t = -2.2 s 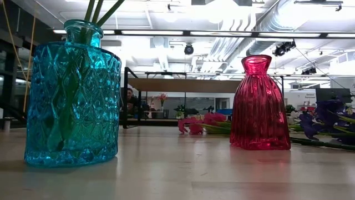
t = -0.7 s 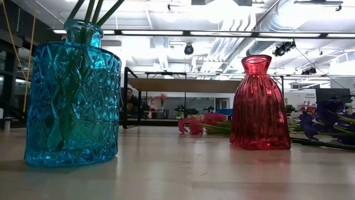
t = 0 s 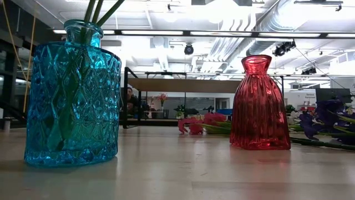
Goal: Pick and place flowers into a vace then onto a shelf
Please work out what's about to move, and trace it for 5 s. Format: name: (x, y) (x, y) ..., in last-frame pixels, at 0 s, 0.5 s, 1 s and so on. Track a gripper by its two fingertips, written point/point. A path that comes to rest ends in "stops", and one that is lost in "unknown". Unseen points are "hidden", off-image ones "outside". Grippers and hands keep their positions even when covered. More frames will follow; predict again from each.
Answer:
robot's right gripper: outside outside outside outside outside outside outside outside outside outside outside/(238, 24)

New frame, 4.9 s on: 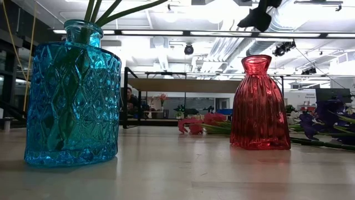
blue glass vase: (73, 96) (73, 96) (73, 96) (73, 96) (73, 96) (73, 96) (72, 96) (71, 96) (67, 96) (51, 96) (51, 96)
flower bunch with thick green stems: (84, 64) (84, 64) (84, 64) (83, 64) (83, 64) (83, 64) (82, 64) (80, 64) (75, 64) (57, 64) (57, 64)
robot's right gripper: (243, 1)/(237, 26) outside/(217, 15) outside/(200, 12) outside outside outside/(192, 2) outside outside outside outside outside

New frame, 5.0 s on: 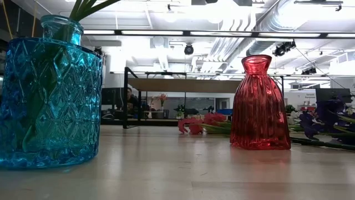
blue glass vase: (51, 96) (51, 96) (51, 96) (51, 96) (51, 96) (51, 96) (51, 96) (51, 96) (44, 94) (36, 93) (30, 92)
flower bunch with thick green stems: (57, 64) (57, 64) (57, 64) (57, 64) (57, 64) (56, 64) (55, 64) (54, 64) (41, 55) (24, 43) (14, 36)

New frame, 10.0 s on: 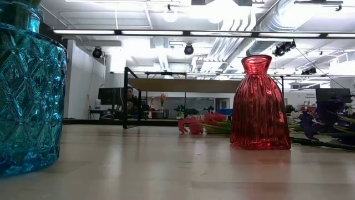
pink flower bunch: (244, 129) (244, 129) (244, 129) (244, 129) (244, 129) (244, 129) (244, 129) (242, 128) (233, 121) hidden hidden
robot's right gripper: outside outside (311, 3)/(292, 29) (288, 39)/(274, 60) (267, 65)/(261, 84) (250, 108)/(249, 116) (244, 128)/(246, 133) (245, 136)/(247, 138) (242, 113)/(242, 113) (225, 38)/(225, 39) outside

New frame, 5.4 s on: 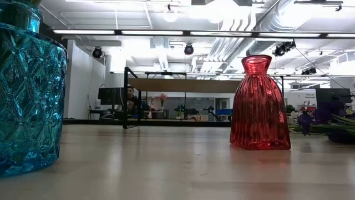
pink flower bunch: hidden hidden hidden (244, 28) (245, 34) (246, 40) (245, 42) stops
robot's right gripper: outside outside outside outside outside outside outside/(248, 0) outside/(327, 19) outside outside outside

